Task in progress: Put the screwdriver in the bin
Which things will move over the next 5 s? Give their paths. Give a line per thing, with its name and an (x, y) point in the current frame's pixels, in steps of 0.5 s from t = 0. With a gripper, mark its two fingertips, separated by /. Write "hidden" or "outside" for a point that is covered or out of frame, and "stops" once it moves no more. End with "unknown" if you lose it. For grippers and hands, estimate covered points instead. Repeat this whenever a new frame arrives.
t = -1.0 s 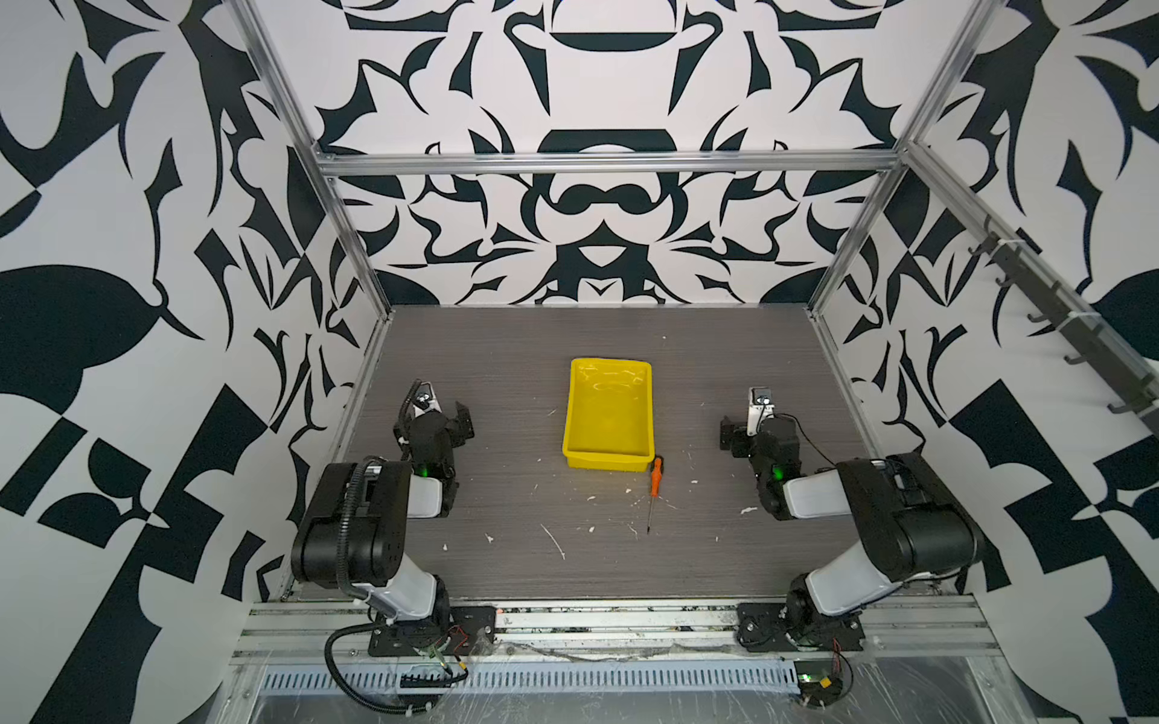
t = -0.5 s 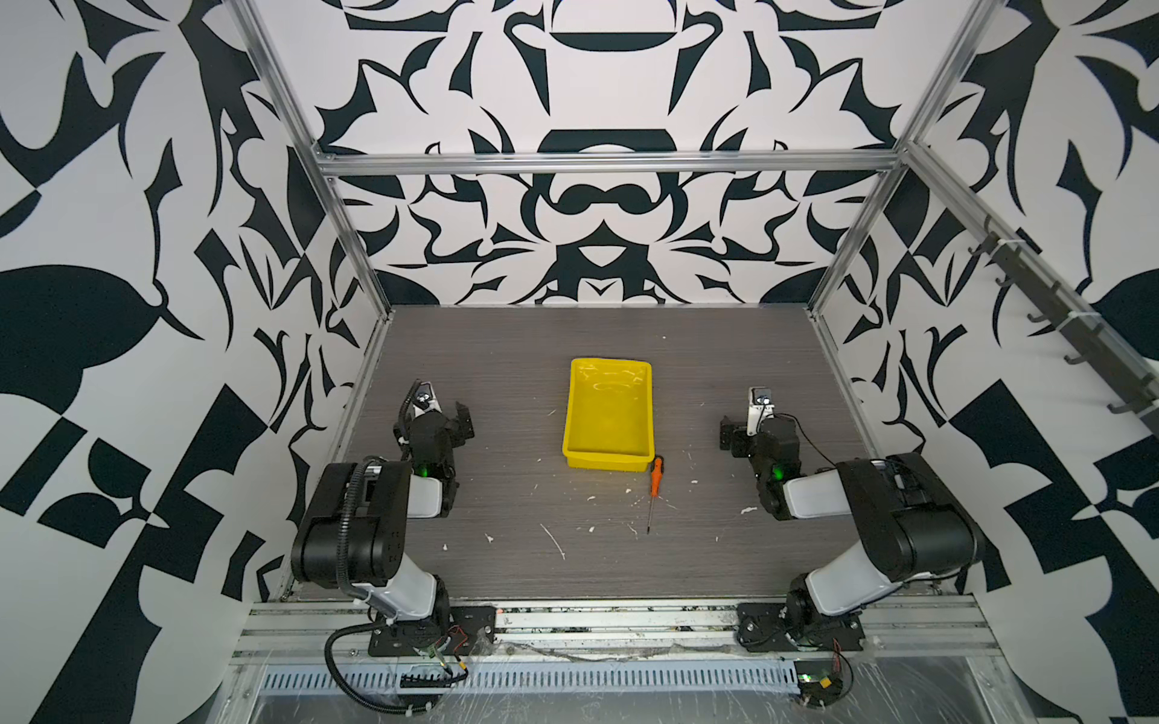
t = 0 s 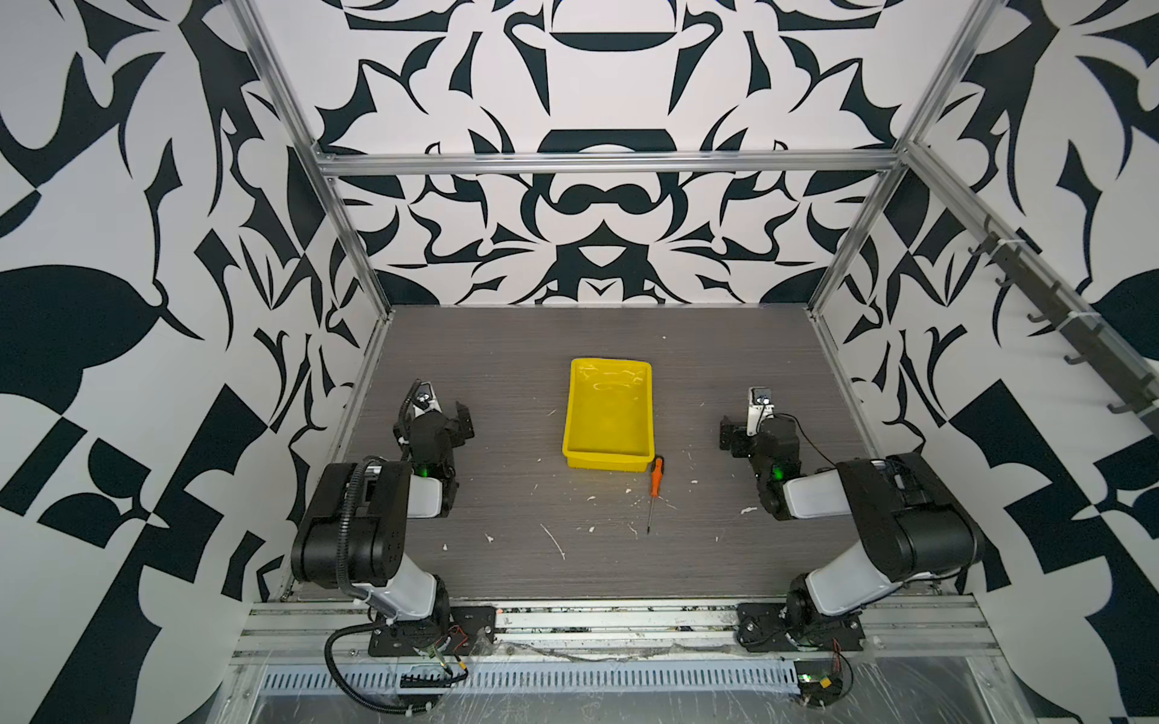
orange-handled screwdriver: (656, 485) (656, 485) (656, 485) (656, 485) (656, 485) (656, 485) (656, 485) (660, 486) (662, 487) (668, 474) (624, 439)
left gripper: (411, 405)/(460, 404) (411, 405)/(460, 404) (444, 407)/(476, 411) (446, 421)/(468, 425) (437, 434)/(457, 437) (428, 440)/(447, 441) (417, 450)/(436, 450) stops
right gripper: (726, 418)/(779, 414) (726, 420)/(779, 416) (743, 398)/(797, 398) (757, 394)/(801, 396) (720, 448)/(746, 446) (676, 479)/(691, 469) (657, 484)/(673, 475) (655, 481)/(668, 477) (657, 480)/(670, 478) (663, 467)/(676, 465) (619, 432)/(631, 430)

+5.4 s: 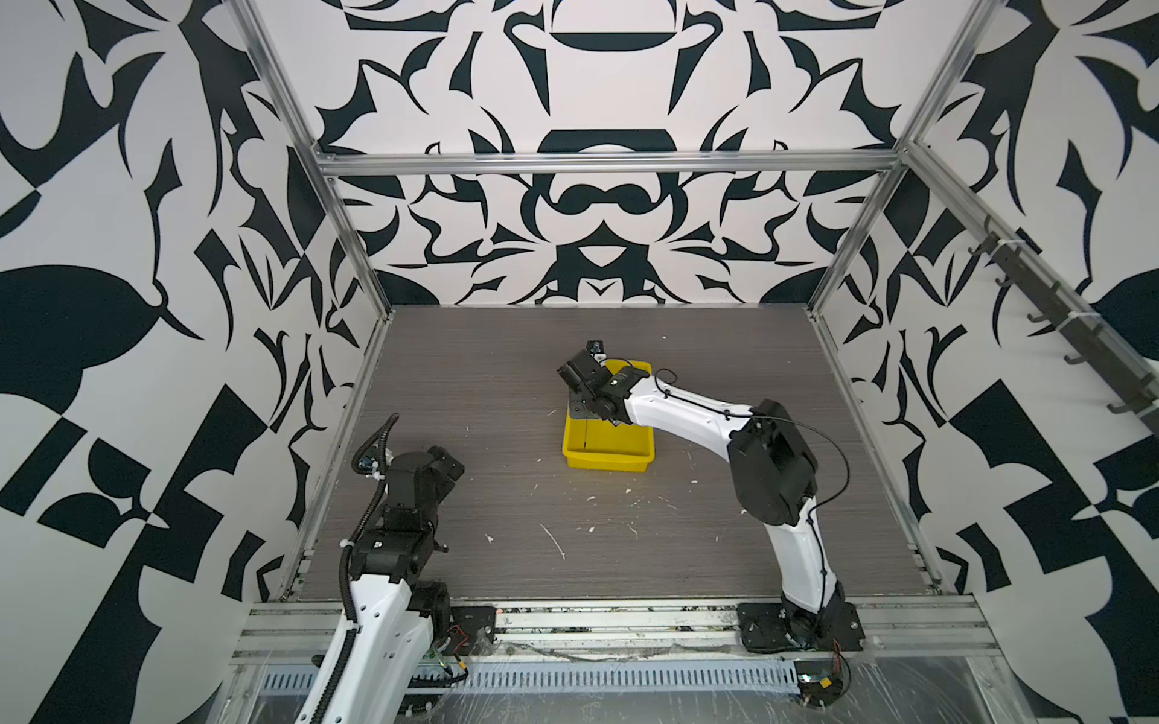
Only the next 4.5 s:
orange-handled screwdriver: (589, 411) (594, 417) (594, 420) (606, 420) (612, 420) (603, 420) stops
left gripper: (418, 449)/(438, 449) (418, 449)/(438, 449) (420, 449)/(440, 449) (421, 448)/(441, 448) (422, 447)/(442, 447) (424, 445)/(444, 445) (427, 421)/(448, 421) (421, 412)/(462, 411) (414, 408)/(463, 406) (411, 406)/(459, 404)
right gripper: (583, 404)/(596, 402) (584, 410)/(601, 408) (620, 415)/(638, 411) (684, 439)/(716, 434) (733, 448)/(777, 443) (737, 427)/(780, 424) (731, 417)/(785, 418) stops

